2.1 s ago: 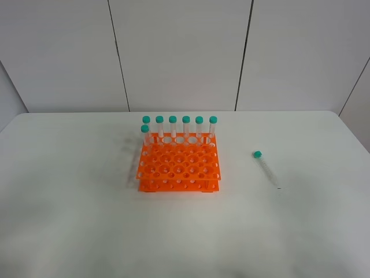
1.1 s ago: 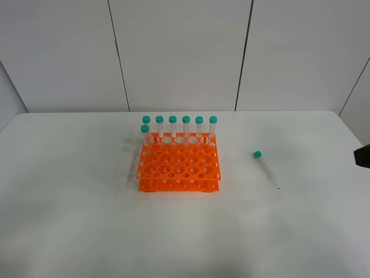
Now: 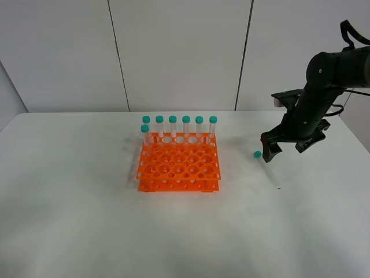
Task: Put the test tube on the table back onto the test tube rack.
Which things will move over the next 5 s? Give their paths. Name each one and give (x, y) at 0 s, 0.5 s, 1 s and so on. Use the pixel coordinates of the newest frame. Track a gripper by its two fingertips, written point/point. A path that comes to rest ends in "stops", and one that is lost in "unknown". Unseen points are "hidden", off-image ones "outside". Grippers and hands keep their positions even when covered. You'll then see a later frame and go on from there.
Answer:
clear test tube with green cap: (266, 168) (266, 168) (266, 168) (266, 168) (266, 168) (266, 168) (266, 168) (266, 168) (272, 164) (289, 127) (313, 134)
right gripper: (267, 162)/(300, 152) (256, 162)/(289, 156) (258, 169)/(291, 163) (260, 174)/(291, 169) (257, 175)/(289, 169) (256, 175)/(288, 169) (259, 177)/(289, 171) (262, 178)/(287, 173) (272, 173)/(279, 171) (288, 139)/(295, 137) (311, 148)/(319, 146)

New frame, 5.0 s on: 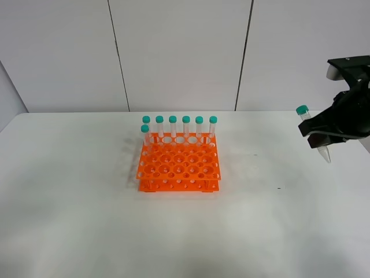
clear test tube with green cap: (314, 133) (303, 146) (288, 151) (255, 140) (216, 160) (203, 153) (200, 158) stops
left gripper: outside outside outside outside (64, 126)/(62, 125) (141, 120)/(138, 122) (189, 117)/(179, 121) (204, 128)/(190, 130) (203, 128)/(191, 130) (200, 128)/(191, 130) (195, 129)/(192, 129)
right gripper: (312, 147)/(320, 145) (302, 161)/(309, 156) (287, 167)/(292, 160) (253, 156)/(255, 149) (217, 176)/(219, 168) (204, 169)/(205, 162) (199, 174)/(200, 167) (198, 176)/(199, 169) (198, 176)/(199, 169) (197, 174)/(198, 167) (195, 174)/(199, 166)

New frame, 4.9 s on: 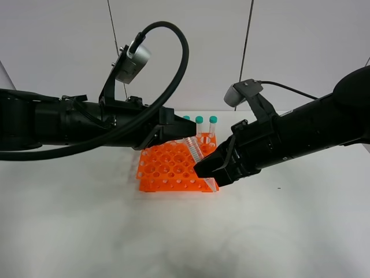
clear test tube with green cap: (197, 158) (197, 158) (197, 158) (197, 158) (197, 158) (197, 158) (197, 158) (197, 158) (195, 141) (183, 108) (143, 113)
left gripper: (195, 129)/(192, 129) (196, 129)/(192, 129) (195, 129)/(192, 129) (195, 129)/(192, 129) (195, 129)/(192, 129) (195, 129)/(192, 129) (195, 129)/(192, 129) (195, 129)/(192, 129) (190, 109)/(187, 110) (172, 68)/(168, 70) (144, 86)/(139, 84)
right gripper: (197, 174)/(198, 167) (186, 175)/(202, 161) (211, 155)/(230, 137) (265, 135)/(290, 127) (308, 148)/(353, 141) (329, 169)/(369, 161) outside outside outside outside outside

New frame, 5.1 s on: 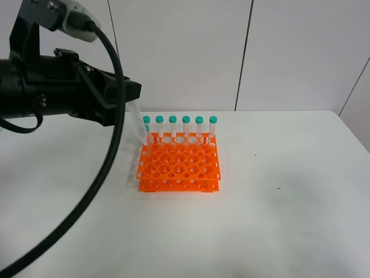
clear test tube with green cap: (136, 115) (130, 98) (147, 108) (159, 117) (158, 124) (159, 133) (160, 139) stops
left gripper: (140, 91)/(134, 88) (137, 87)/(129, 84) (155, 96)/(147, 94) (167, 104)/(159, 102) (164, 109)/(155, 107) (164, 118)/(155, 116) (165, 126)/(156, 124) (165, 127)/(156, 126) stops

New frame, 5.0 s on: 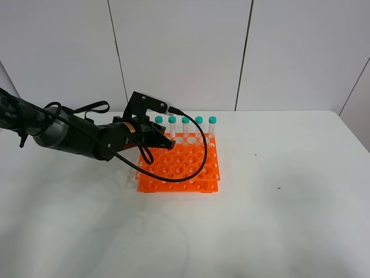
left gripper: (164, 130)/(154, 128) (164, 130)/(154, 128) (165, 125)/(151, 122) (161, 102)/(142, 100) (138, 81)/(114, 79) (108, 105)/(83, 104) (70, 134)/(42, 134) (42, 186)/(8, 184) outside outside outside

